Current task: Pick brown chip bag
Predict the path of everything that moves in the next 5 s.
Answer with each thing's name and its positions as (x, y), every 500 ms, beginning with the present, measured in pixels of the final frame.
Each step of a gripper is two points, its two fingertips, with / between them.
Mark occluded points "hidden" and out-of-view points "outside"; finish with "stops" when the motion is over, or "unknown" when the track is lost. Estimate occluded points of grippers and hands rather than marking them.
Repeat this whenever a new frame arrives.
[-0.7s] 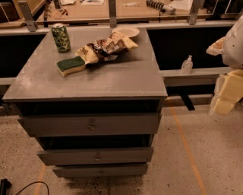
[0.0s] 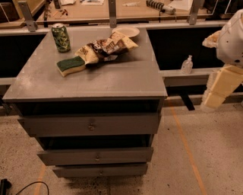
brown chip bag: (106, 48) (106, 48) (106, 48) (106, 48) (106, 48) (106, 48) (106, 48) (105, 48) (102, 48) (100, 47) (101, 39)
robot gripper: (206, 109)/(203, 44) (179, 89)/(181, 27) (163, 74)/(168, 16) (153, 62)/(160, 10) (141, 56)/(150, 11) (127, 54)/(139, 16) (117, 55)/(126, 26) (112, 56)/(117, 30) (110, 54)/(113, 35) (110, 49)/(113, 40) (114, 38)/(115, 32)

